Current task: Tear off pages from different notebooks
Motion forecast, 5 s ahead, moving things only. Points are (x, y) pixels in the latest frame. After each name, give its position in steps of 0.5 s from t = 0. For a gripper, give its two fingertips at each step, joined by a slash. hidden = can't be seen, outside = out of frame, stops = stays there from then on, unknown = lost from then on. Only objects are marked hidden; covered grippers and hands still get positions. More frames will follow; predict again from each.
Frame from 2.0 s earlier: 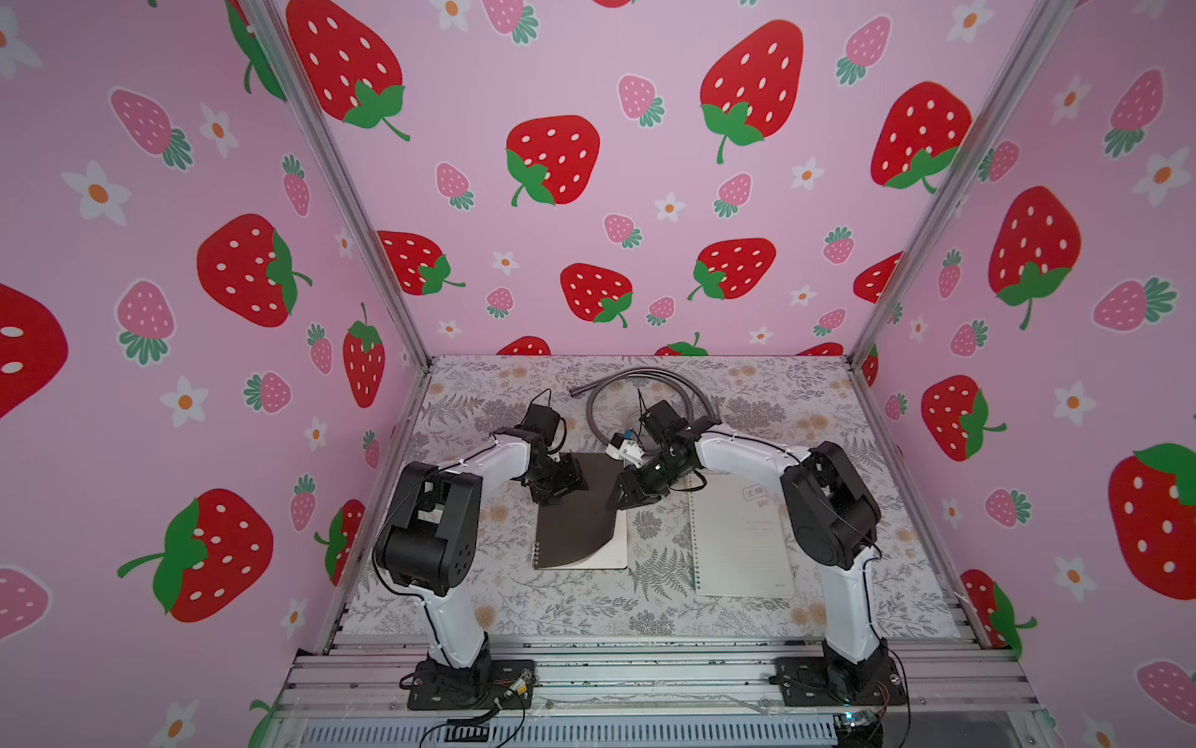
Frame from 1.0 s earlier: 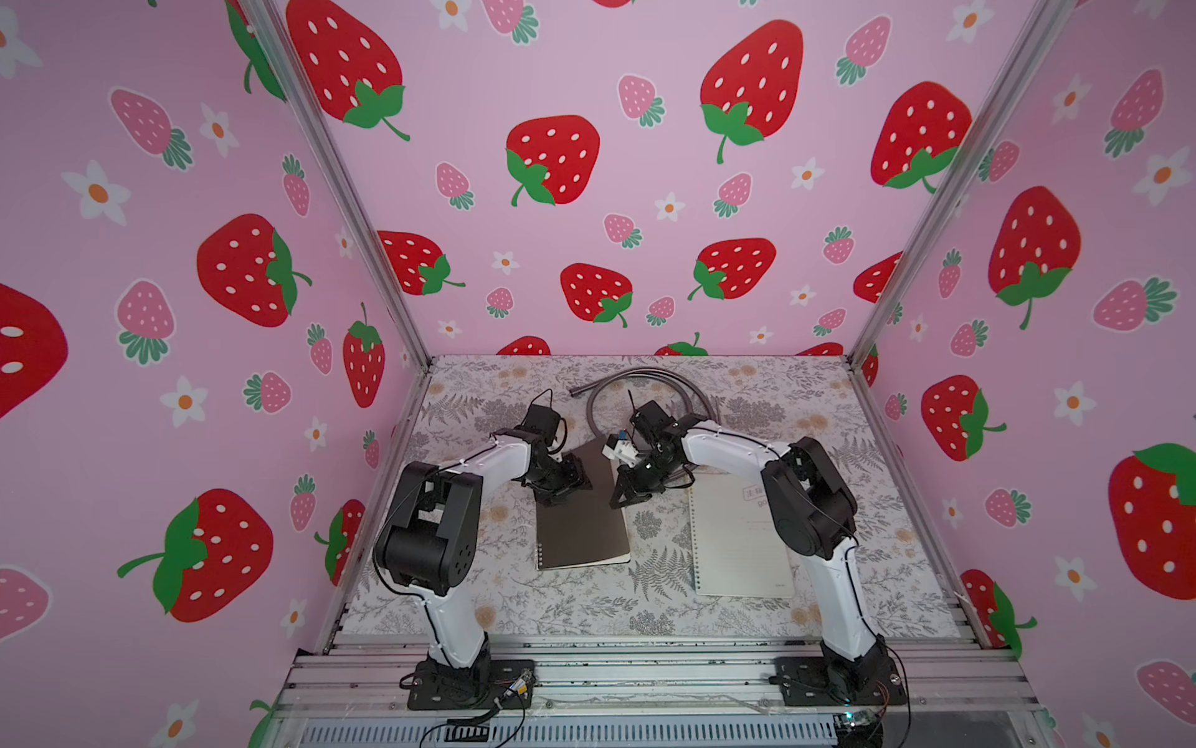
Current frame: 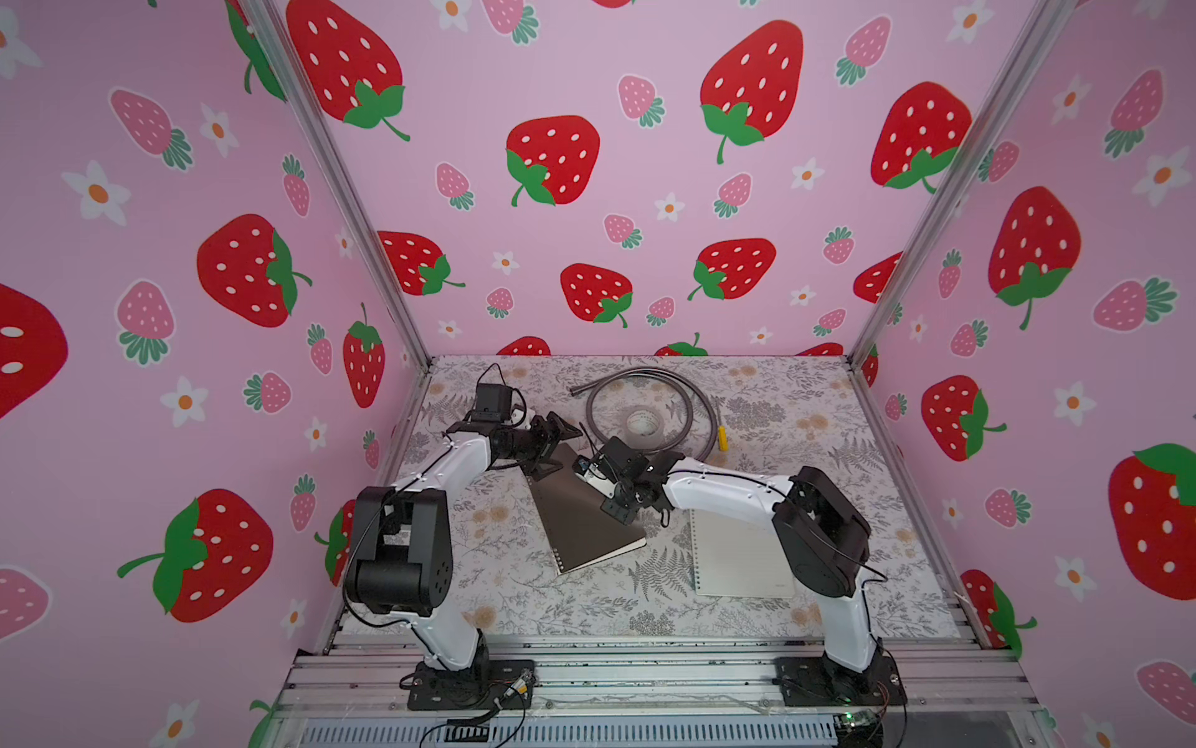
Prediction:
dark-covered spiral notebook: (583, 509) (587, 503) (591, 501) (581, 507) (571, 512) (561, 518) (544, 518) (575, 501) (583, 497) stops
robot's left gripper: (563, 463)/(581, 433) (565, 459)/(574, 447) (573, 463)/(574, 463) (577, 467)/(578, 466) (578, 469)/(579, 468) (554, 503)/(555, 502) (559, 487)/(560, 486) (566, 451)/(566, 450) (559, 438)/(559, 437) (569, 437)/(568, 436) (581, 443)/(576, 424)
robot's right gripper: (620, 498)/(620, 498) (618, 487)/(618, 487) (617, 494)/(622, 481) (636, 421)/(663, 409) (630, 451)/(654, 446) (623, 462)/(646, 457) (586, 499)/(593, 495) (597, 492)/(601, 490) (625, 494)/(633, 493) (600, 473)/(607, 473) (606, 509)/(612, 510)

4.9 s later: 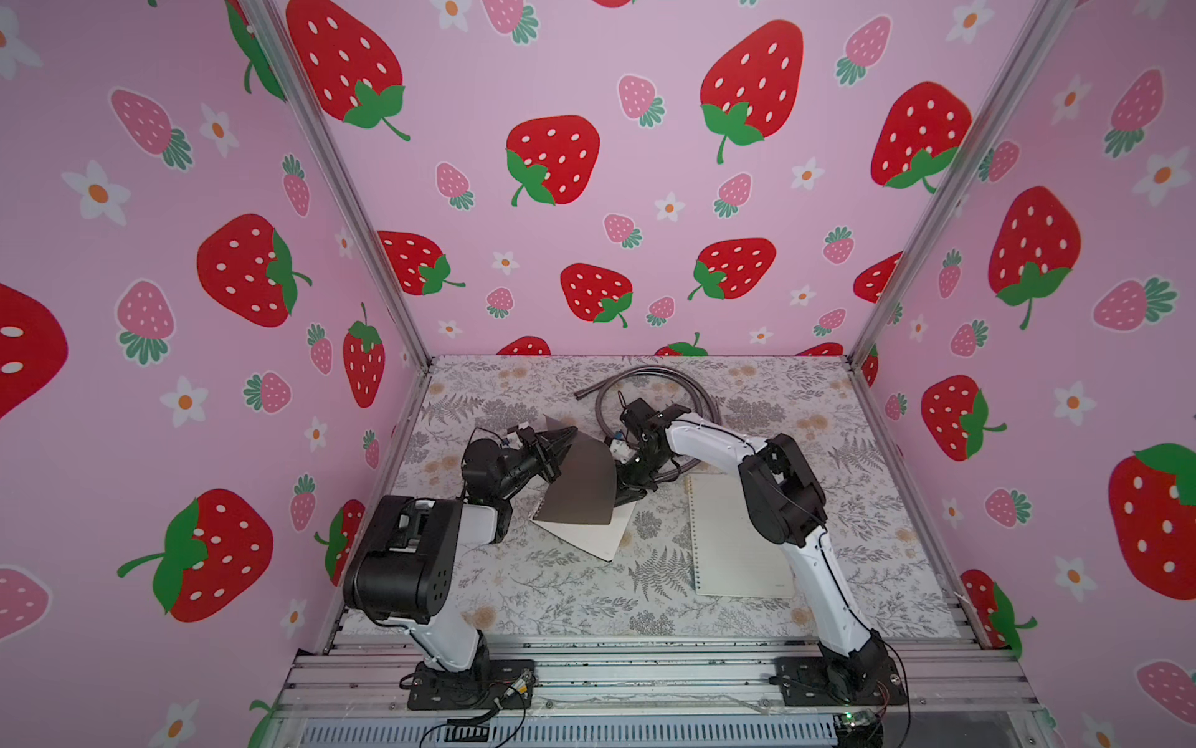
dark-covered spiral notebook: (589, 492) (589, 492) (587, 491) (578, 482) (559, 479) (558, 486) (556, 486) (557, 489) (566, 491) (583, 490) (600, 488)
robot's left gripper: (577, 431)/(576, 428) (560, 435)/(576, 404) (531, 482)/(560, 452) (465, 517)/(496, 476) (437, 528)/(471, 483) (481, 511)/(505, 473) (494, 513)/(517, 476) (493, 508)/(516, 473) (496, 505)/(518, 470) (503, 497)/(524, 463) (504, 495)/(525, 461)
robot's right gripper: (605, 507)/(611, 507) (612, 514)/(618, 515) (595, 503)/(600, 502) (557, 471)/(562, 471) (546, 468)/(550, 468) (582, 514)/(588, 511) (583, 529)/(588, 523) (585, 539)/(589, 534) (627, 538)/(631, 532) (650, 506)/(656, 501) (610, 475)/(616, 470)

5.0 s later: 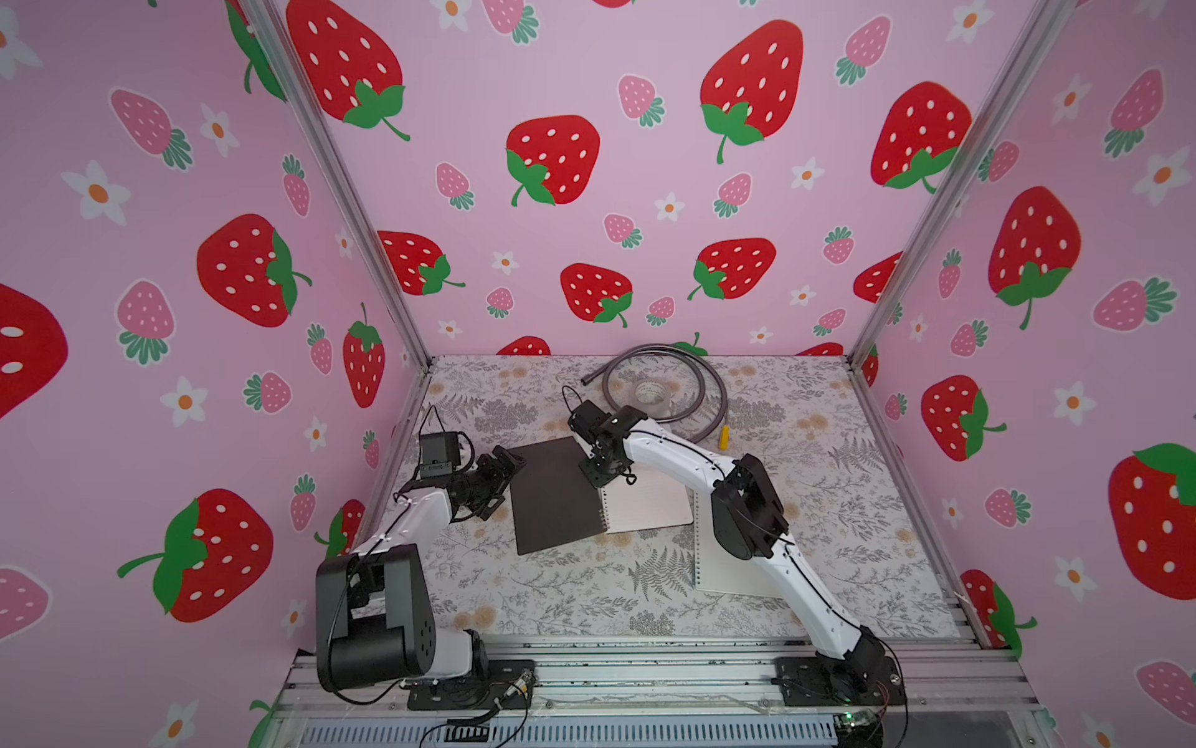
dark-covered spiral notebook: (600, 488) (596, 502) (591, 515) (597, 536) (598, 539) (598, 539) (598, 539) (600, 527) stops
robot's left gripper: (504, 495)/(525, 461) (504, 495)/(525, 461) (504, 495)/(525, 462) (511, 494)/(532, 460) (576, 497)/(605, 475) (561, 520)/(597, 500) (558, 537)/(598, 520) (563, 508)/(602, 492) (564, 496)/(603, 481) (578, 503)/(616, 487) (580, 503)/(618, 488)
robot's right gripper: (610, 475)/(616, 470) (633, 453)/(640, 450) (592, 500)/(598, 495) (603, 515)/(609, 509) (649, 447)/(666, 443) (649, 477)/(666, 474) (645, 473)/(663, 470) (643, 473)/(660, 470) (650, 459)/(669, 456) (651, 465)/(670, 462) (648, 475)/(666, 473)

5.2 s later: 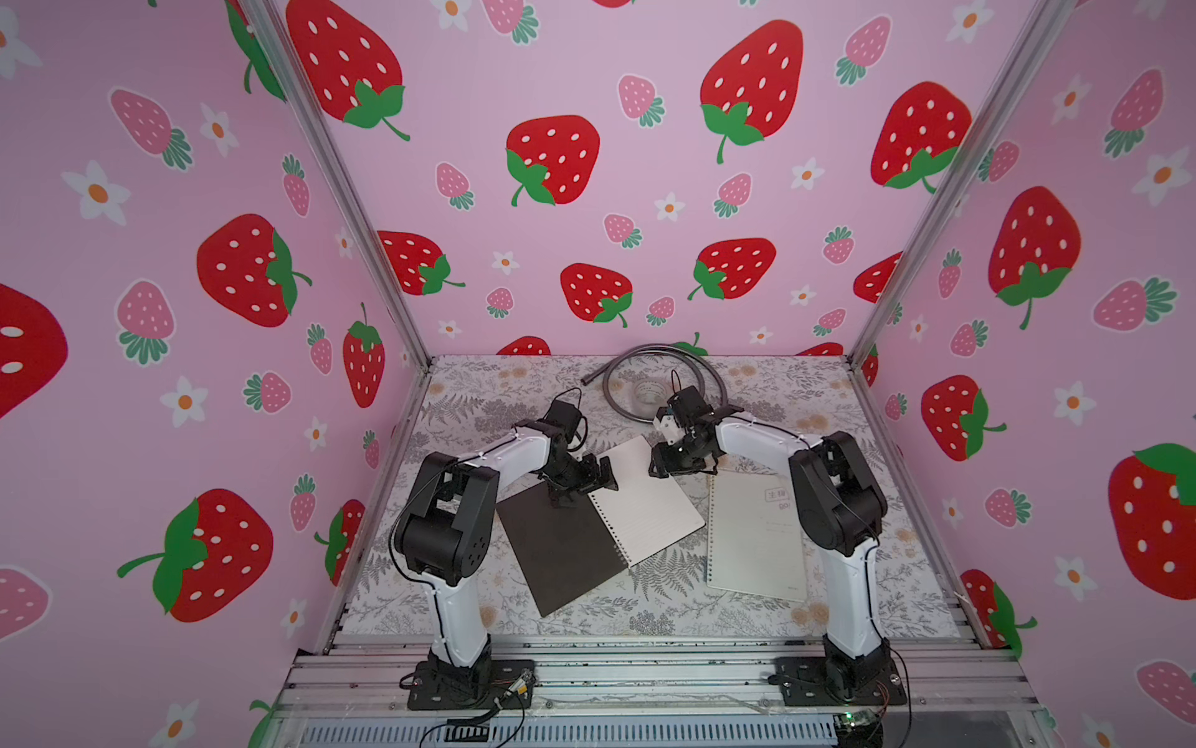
robot's right gripper: (647, 475)/(664, 473) (640, 481)/(657, 480) (633, 487)/(650, 483) (634, 483)/(650, 478) (626, 481)/(643, 475) (641, 479)/(660, 475) (637, 488)/(657, 484) (635, 488)/(655, 485) (627, 487)/(646, 483) (615, 487)/(633, 482) (619, 490)/(620, 490)

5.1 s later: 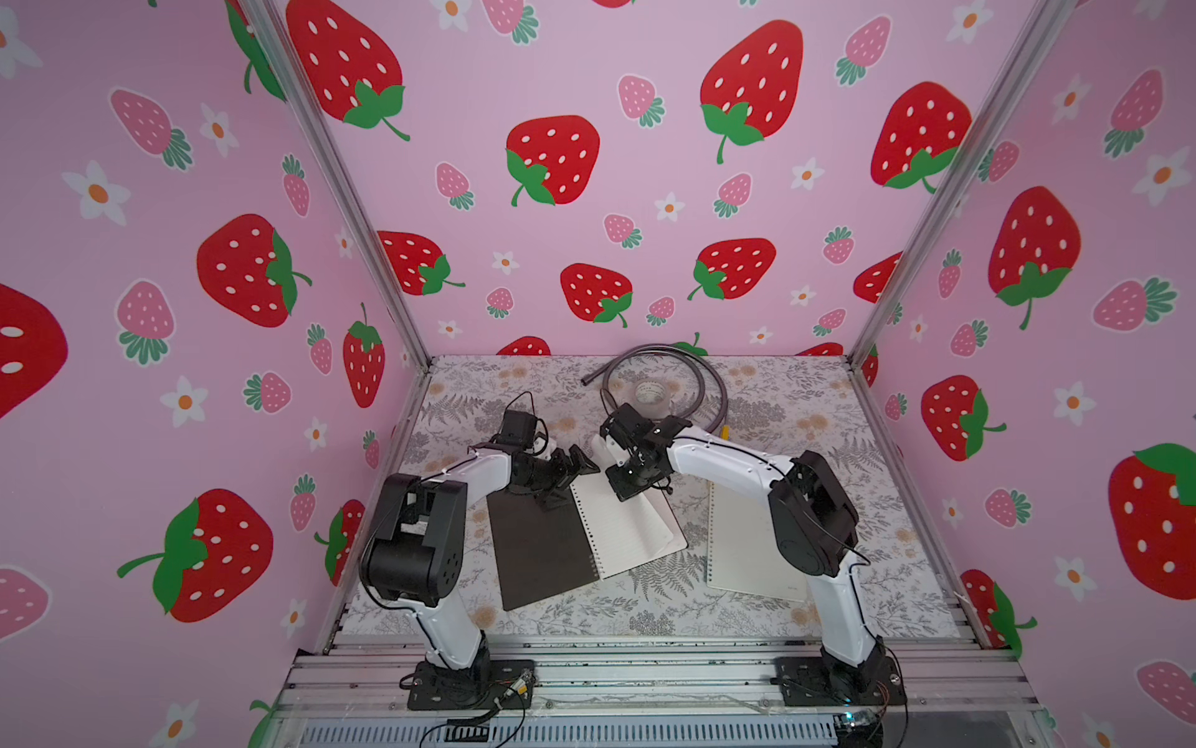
robot's left gripper: (572, 499)/(598, 470) (562, 470)/(578, 434) (580, 456)/(592, 430) (592, 446)/(592, 444) (596, 450)/(596, 449) (595, 453)/(596, 452) (595, 453)/(596, 452) (597, 455)/(598, 454) (597, 457)/(599, 453) (584, 465)/(605, 433) (585, 466)/(605, 439)
robot's right gripper: (620, 490)/(620, 489) (623, 485)/(623, 484) (620, 484)/(620, 484) (617, 485)/(621, 483) (627, 482)/(643, 470) (630, 481)/(642, 473) (632, 510)/(644, 501) (640, 513)/(643, 511) stops

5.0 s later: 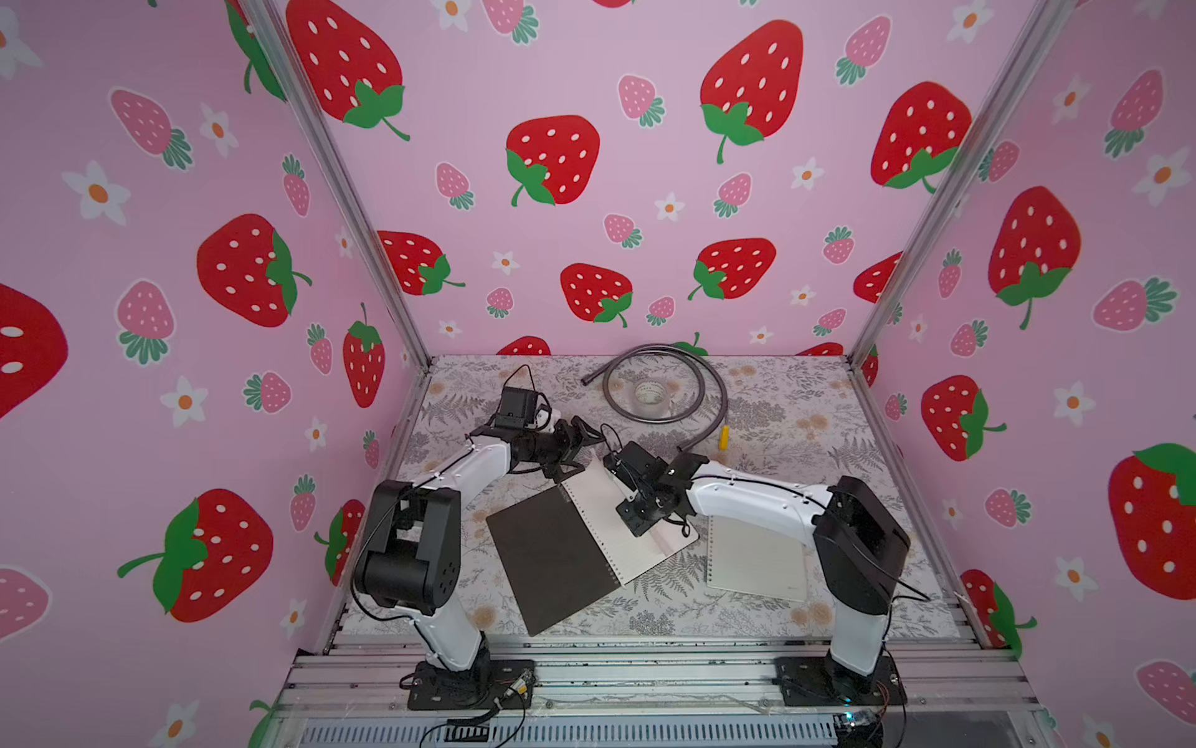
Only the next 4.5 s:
robot's left gripper: (585, 466)/(605, 439) (587, 466)/(599, 450) (591, 465)/(595, 460) (591, 466)/(591, 465) stops
robot's right gripper: (640, 513)/(640, 513) (640, 513)/(640, 513) (640, 513)/(640, 513) (640, 513)/(640, 513) (629, 513)/(644, 501) (597, 483)/(608, 473) (590, 497)/(598, 490) (593, 494)/(600, 488) stops

